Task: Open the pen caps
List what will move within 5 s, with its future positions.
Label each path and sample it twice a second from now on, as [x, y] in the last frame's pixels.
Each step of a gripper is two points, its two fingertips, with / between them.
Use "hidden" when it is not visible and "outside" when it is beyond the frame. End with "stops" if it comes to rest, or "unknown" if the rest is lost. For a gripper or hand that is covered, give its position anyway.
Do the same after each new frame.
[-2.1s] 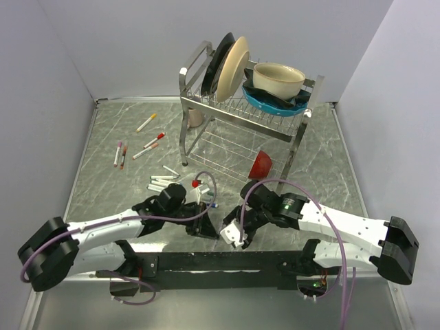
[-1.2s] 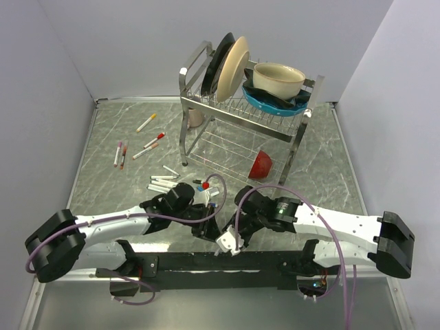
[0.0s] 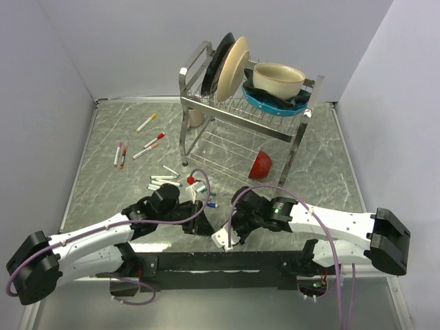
lavender gray pen: [214, 234] [207, 223] [201, 209] [198, 199] [197, 195] [186, 186] [155, 178] [159, 199] [158, 201] [159, 196] [160, 193]
robot's left gripper: [215, 234]/[216, 234] [209, 225]/[218, 227] [187, 203]/[193, 201] [191, 199]/[198, 193] [197, 193]/[200, 189] [196, 185]/[196, 185] [155, 174]/[155, 173] [156, 197]/[156, 196] [152, 200]/[153, 197] [148, 203]/[152, 196] [148, 203]/[151, 196]
robot's right gripper: [228, 231]/[225, 227] [224, 229]/[223, 227] [216, 216]/[216, 214] [211, 213]/[212, 211] [211, 211]/[212, 209] [208, 208]/[208, 207] [209, 207]/[210, 205] [214, 221]/[215, 219] [217, 218]/[217, 216] [218, 215]/[219, 211] [218, 214]/[219, 209]

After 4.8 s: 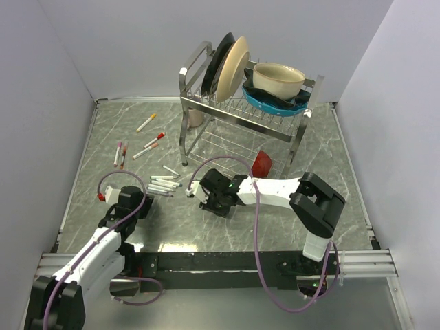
white marker with peach cap: [145, 151] [145, 151] [145, 151] [145, 151] [145, 151] [146, 151] [145, 153] [147, 155] [159, 166] [183, 198] [202, 228]
robot's left gripper: [148, 203]/[152, 196] [146, 200]/[152, 188] [129, 179]/[141, 163] [128, 154]/[141, 147] [137, 151]/[147, 151] [137, 151]/[145, 152] [141, 154]/[144, 154] [145, 160]/[148, 160] [160, 170]/[162, 170] [182, 208]/[183, 208] [202, 238]/[203, 237]
robot's right gripper: [218, 215]/[219, 210] [218, 213]/[220, 206] [217, 208]/[219, 200] [217, 211]/[217, 202] [217, 212]/[217, 203] [217, 212]/[217, 203] [217, 213]/[217, 203] [217, 213]/[217, 203] [220, 218]/[218, 208] [224, 229]/[220, 216] [221, 233]/[215, 220]

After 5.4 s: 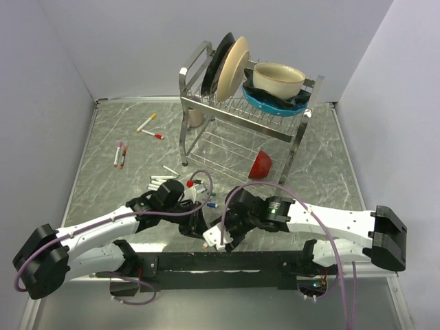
white marker with peach cap: [212, 234] [208, 234] [200, 217] [199, 205] [203, 202] [205, 200] [200, 197] [197, 199] [197, 200] [163, 176] [157, 191]
robot's left gripper: [210, 238]/[212, 238] [211, 238]/[212, 238] [190, 208]/[200, 205] [193, 202]/[201, 195] [203, 200]/[209, 196] [206, 195]/[210, 193] [200, 190]/[200, 190] [193, 192]/[194, 191] [196, 193]/[196, 193] [163, 167]/[163, 166] [151, 186]/[152, 185]
robot's right gripper: [222, 241]/[215, 229] [217, 238]/[215, 235] [210, 232]/[210, 230] [210, 215]/[210, 213] [209, 209]/[209, 207] [209, 209]/[209, 207] [209, 211]/[210, 206] [209, 214]/[210, 207] [210, 211]/[210, 209] [205, 203]/[205, 203] [210, 213]/[211, 212]

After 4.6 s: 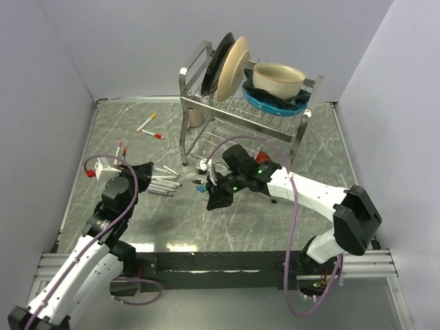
white marker with peach cap: [154, 169] [158, 197] [159, 207] [158, 205] [160, 199] stops
robot's left gripper: [150, 164]/[151, 163] [152, 195]/[153, 193] [153, 203]/[154, 202] [149, 204]/[151, 201] [147, 206]/[150, 197] [129, 189]/[139, 173] [115, 153]/[125, 146] [119, 158]/[125, 156] [121, 160]/[127, 158] [124, 159]/[126, 159] [130, 163]/[132, 163]
robot's right gripper: [207, 207]/[208, 207] [213, 216]/[213, 215] [217, 209]/[218, 208] [219, 209]/[220, 206] [219, 210]/[221, 205] [218, 206]/[219, 199] [217, 206]/[218, 199] [216, 209]/[216, 202] stops

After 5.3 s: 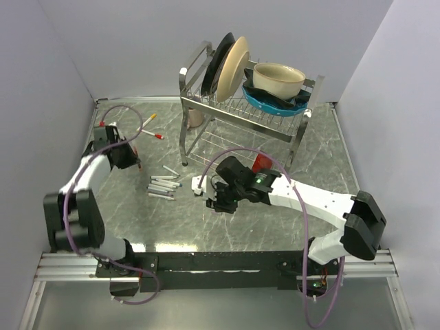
thin red-orange pen: [137, 157] [166, 191] [192, 224] [207, 235] [212, 237] [211, 238] [208, 234] [204, 220] [200, 206] [199, 199] [196, 197]
robot's left gripper: [138, 161]/[139, 160] [164, 190]/[165, 190] [189, 225]/[190, 225] [208, 239]/[209, 239] [211, 239]/[212, 239] [209, 239]/[210, 240] [208, 238]/[210, 238] [197, 213]/[209, 214] [193, 198]/[201, 193] [201, 194]/[203, 192] [197, 191]/[197, 191]
robot's right gripper: [216, 212]/[216, 205] [219, 218]/[217, 205] [227, 233]/[218, 209] [228, 239]/[216, 215] [223, 234]/[218, 226] [223, 232]/[219, 222] [225, 230]/[224, 228] [219, 220]/[219, 218] [215, 214]/[215, 212] [213, 211]/[214, 209] [209, 210]/[209, 208]

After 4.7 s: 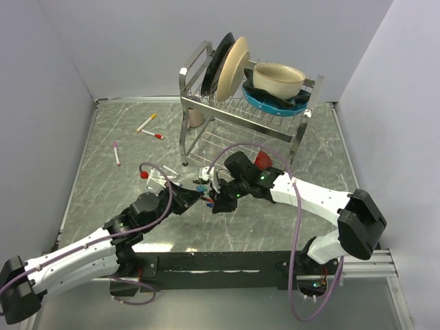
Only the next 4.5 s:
thin red-orange pen: [199, 197] [189, 194] [165, 185] [162, 201] [163, 211] [167, 205] [169, 201] stops
robot's left gripper: [201, 192]/[202, 192] [191, 190]/[191, 189] [159, 179]/[159, 178] [160, 201]/[161, 200] [161, 209]/[161, 208] [158, 212]/[160, 208] [156, 214]/[160, 205] [143, 199]/[154, 183] [113, 155]/[130, 141] [109, 155]/[119, 150]
robot's right gripper: [212, 212]/[213, 210] [204, 208]/[204, 206] [210, 210]/[210, 208] [217, 222]/[217, 221] [219, 219]/[219, 217] [220, 219]/[220, 215] [220, 218]/[220, 213] [217, 214]/[218, 206] [218, 211]/[220, 186] [218, 211]/[219, 184]

